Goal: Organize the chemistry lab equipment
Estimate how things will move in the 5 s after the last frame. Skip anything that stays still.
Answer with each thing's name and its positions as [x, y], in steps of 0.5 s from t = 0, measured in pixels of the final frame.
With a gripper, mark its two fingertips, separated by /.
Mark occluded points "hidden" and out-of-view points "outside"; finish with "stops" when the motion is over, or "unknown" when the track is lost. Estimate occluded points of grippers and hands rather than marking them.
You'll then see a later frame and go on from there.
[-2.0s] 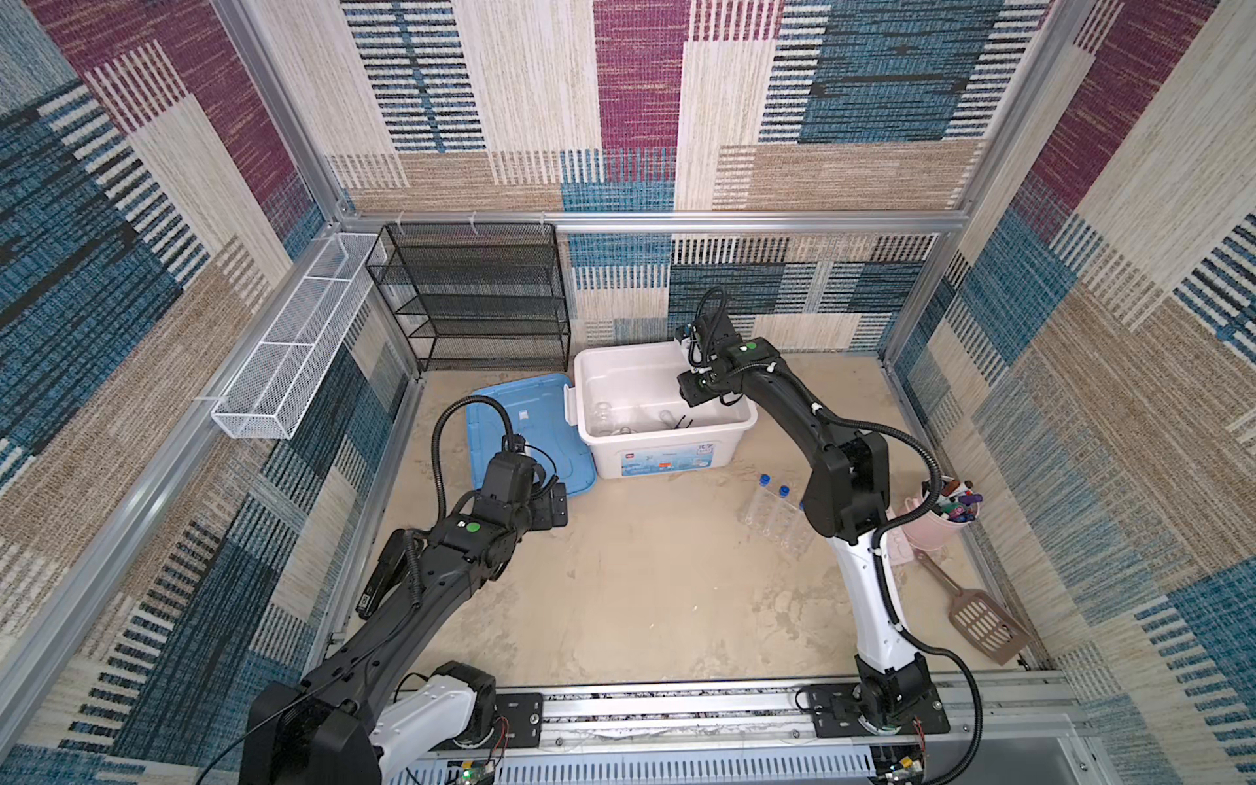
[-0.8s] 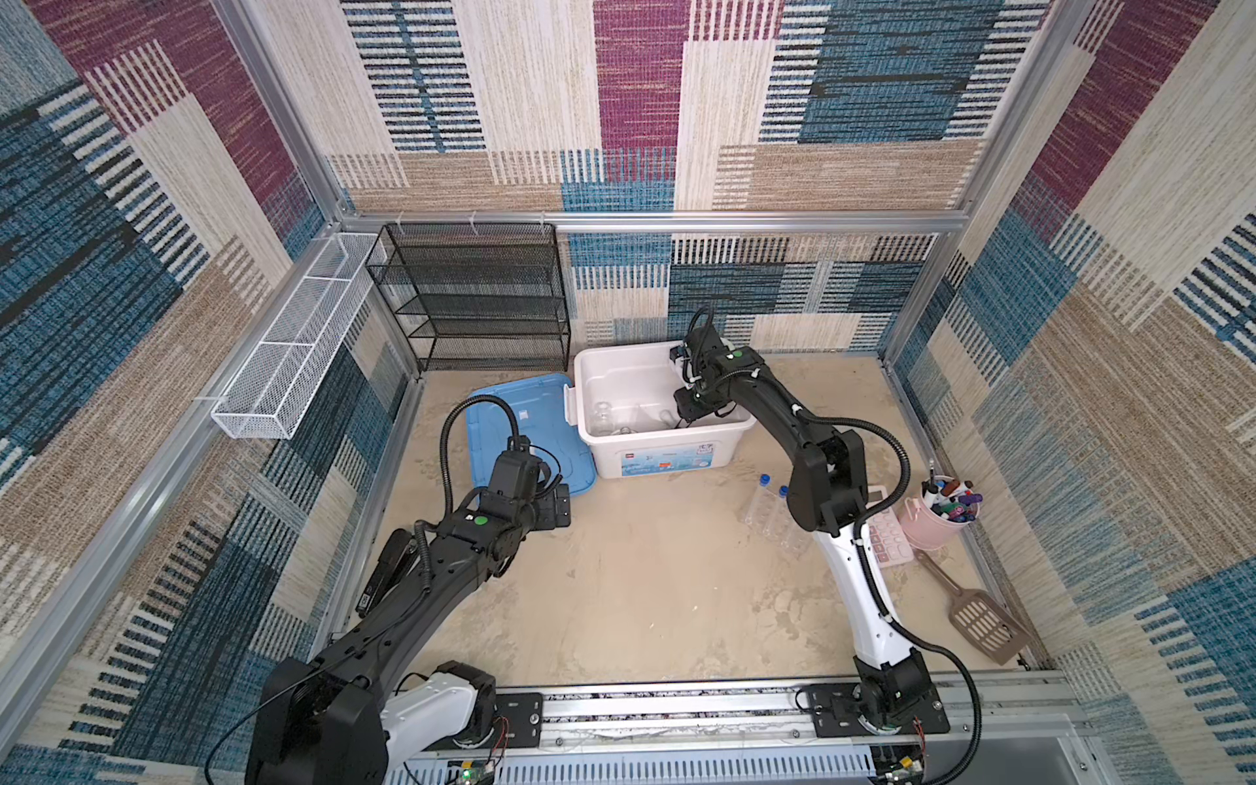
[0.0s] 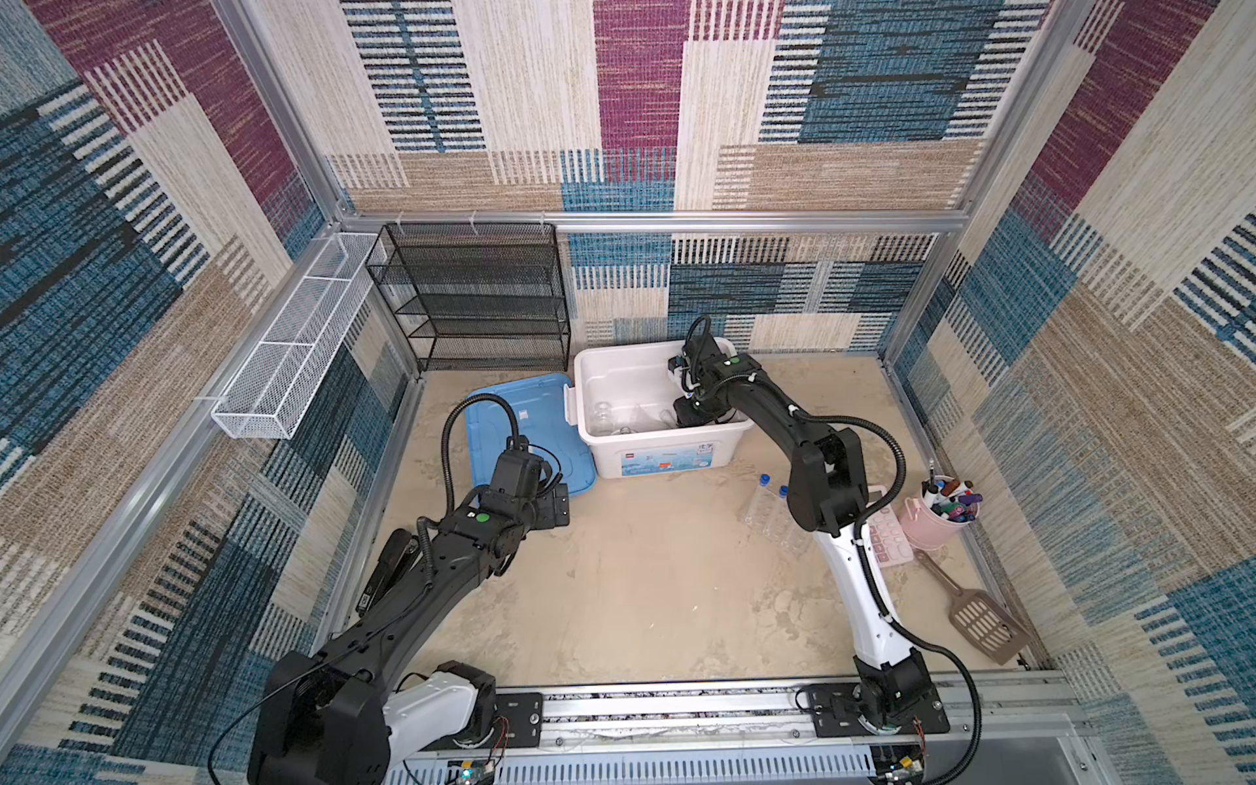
robot's left gripper: [508, 501]/[560, 497] [504, 504]/[556, 499] [502, 506]/[555, 501] [500, 507]/[553, 499] [480, 511]/[532, 497] [455, 509]/[494, 491] [460, 492]/[478, 483] [465, 477]/[478, 472] [470, 477]/[474, 475] [470, 477]/[471, 476] [463, 483]/[464, 483]
robot's right gripper: [680, 423]/[697, 415] [680, 421]/[697, 413] [673, 412]/[701, 399] [672, 401]/[707, 386] [676, 397]/[713, 382] [680, 397]/[718, 382] [683, 401]/[722, 386] stops

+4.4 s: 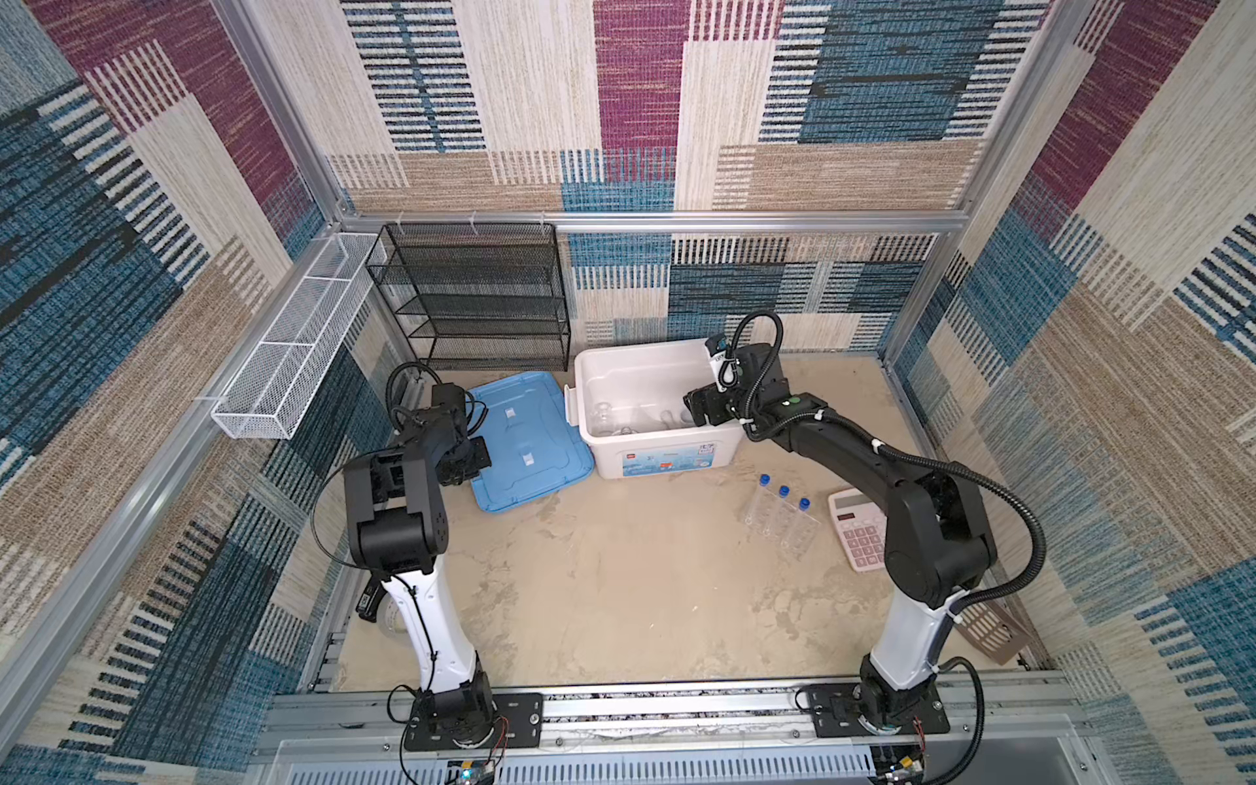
blue plastic lid: [522, 440] [514, 445] [507, 449] [498, 451] [484, 437] [471, 424] [479, 407] [494, 392] [547, 383] [593, 371] [624, 357]
robot's left gripper: [471, 477]/[472, 476] [466, 482]/[467, 482] [450, 482]/[451, 481] [438, 479]/[439, 479] [427, 473]/[427, 473] [413, 461]/[414, 460] [413, 447]/[414, 447] [431, 440]/[432, 439] [480, 425]/[481, 425] [524, 406]/[525, 405] [554, 392]/[555, 392]
robot's right gripper: [688, 399]/[727, 384] [690, 398]/[729, 383] [691, 402]/[729, 387] [688, 402]/[728, 387] [686, 401]/[726, 387] [682, 402]/[720, 388] [679, 400]/[717, 386] [675, 399]/[711, 385] [664, 399]/[693, 383] stops

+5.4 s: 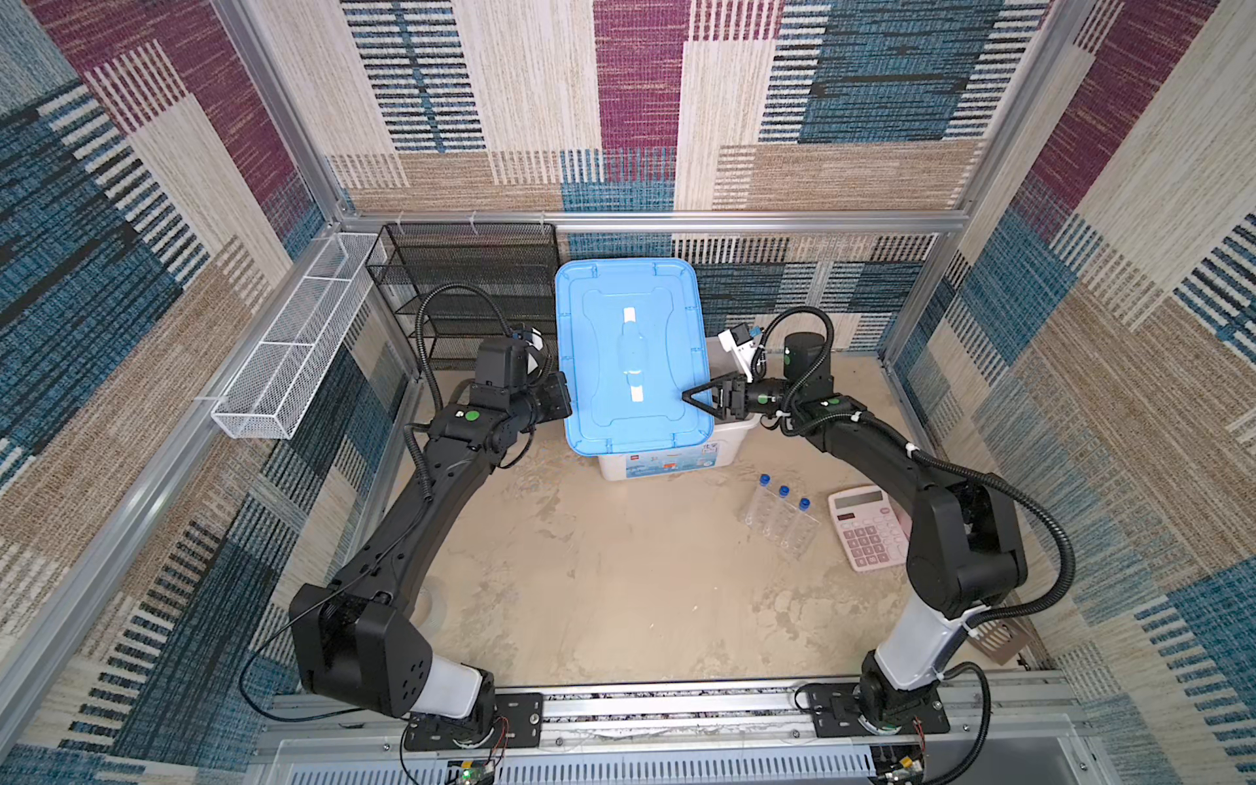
blue plastic lid: [634, 353] [646, 351] [644, 349] [661, 318] [677, 294] [676, 310] [674, 325] [673, 336] [668, 350] [675, 356] [678, 365]
robot's left gripper: [565, 390]/[566, 390] [577, 390]/[578, 390] [579, 393]/[584, 392] [558, 385]/[590, 377] [553, 363]/[599, 354] [523, 344]/[565, 326] [556, 332]/[577, 310] [575, 332]/[589, 310] [600, 341]/[612, 323] [608, 361]/[613, 352] [610, 373]/[614, 366]
robot's right gripper: [684, 395]/[694, 389] [686, 391]/[691, 388] [690, 387]/[692, 386] [703, 361]/[706, 360] [708, 340]/[715, 338] [726, 353]/[734, 348] [726, 368]/[731, 362] [723, 373]/[728, 367] [719, 382]/[723, 375] [717, 397]/[725, 384] [713, 415]/[731, 382]

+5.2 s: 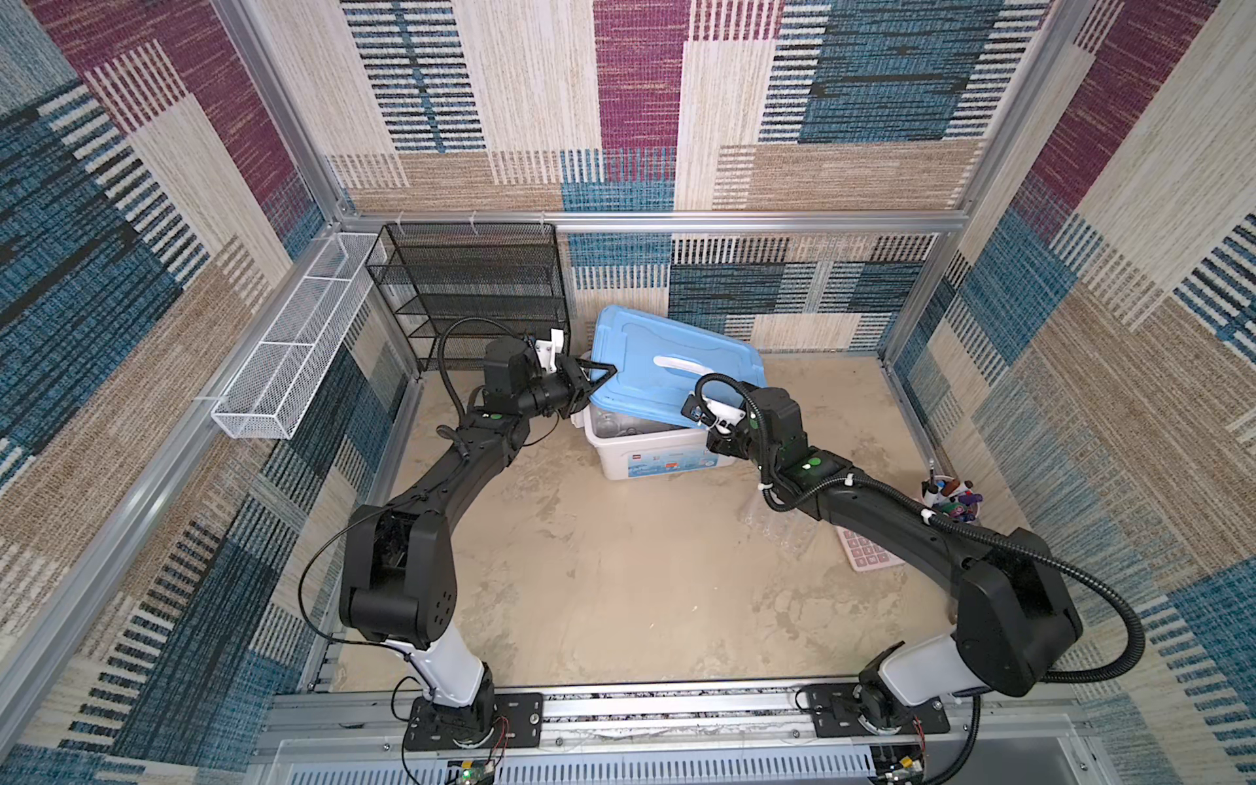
robot's left gripper: [611, 377]/[614, 369] [608, 381]/[611, 374] [608, 379]/[610, 373] [607, 382]/[610, 376] [600, 390]/[603, 384] [593, 399]/[598, 389] [582, 415]/[593, 398] [558, 432]/[579, 408] [559, 425]/[586, 399] [573, 420]/[594, 396] [575, 413]/[591, 394]
robot's right gripper: [714, 420]/[735, 382] [714, 421]/[738, 381] [708, 428]/[734, 387] [724, 418]/[760, 380] [745, 377]/[782, 363] [734, 394]/[758, 389] [731, 395]/[752, 391] [731, 393]/[756, 388] [743, 387]/[772, 387] [734, 390]/[755, 395] [733, 386]/[748, 394]

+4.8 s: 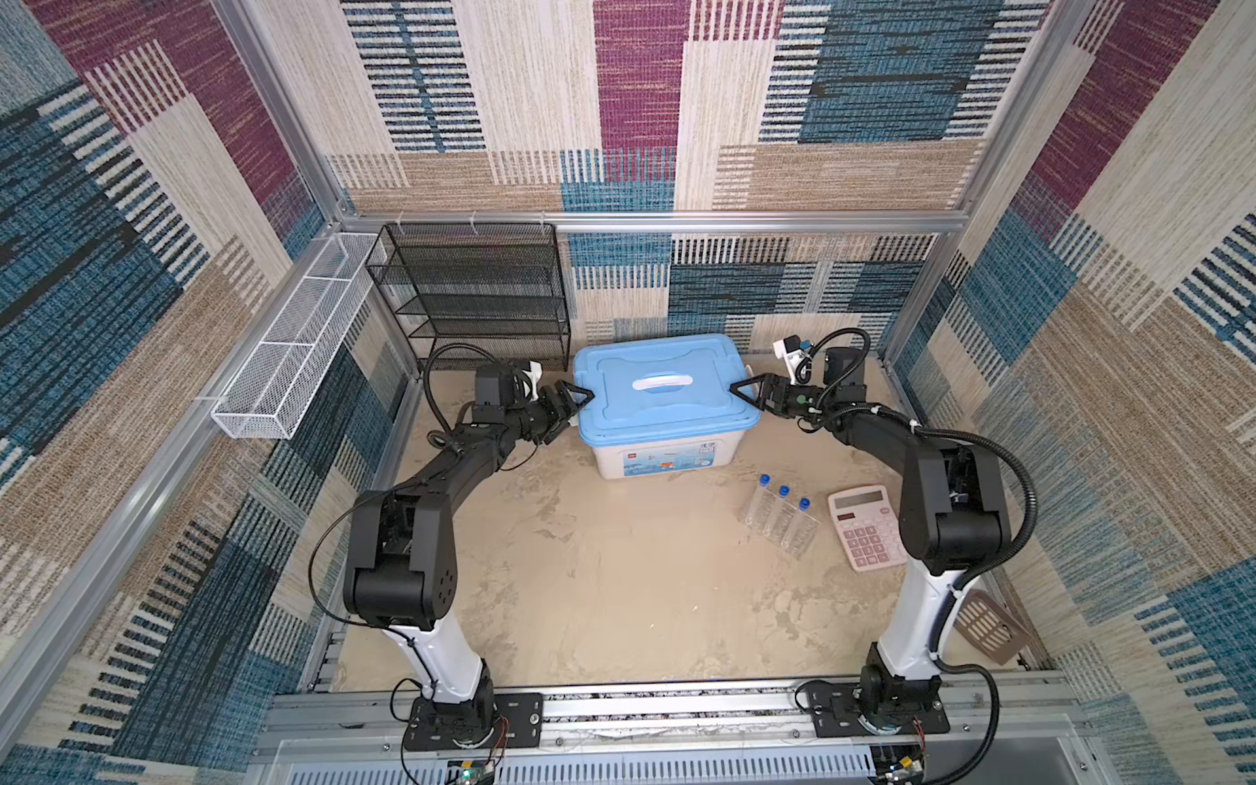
robot's left gripper: [575, 416]/[593, 395] [576, 405]/[592, 388] [581, 402]/[596, 385] [583, 400]/[599, 384] [586, 400]/[602, 384] [555, 403]/[585, 384] [481, 443]/[528, 424] [450, 478]/[501, 460] [446, 486]/[497, 469] stops
robot's right gripper: [733, 387]/[749, 394] [736, 381]/[751, 388] [732, 378]/[754, 382] [734, 374]/[759, 376] [733, 372]/[757, 373] [745, 374]/[779, 373] [813, 388]/[859, 391] [831, 431]/[881, 438] [831, 452]/[881, 460] [828, 453]/[877, 460] [819, 452]/[868, 455]

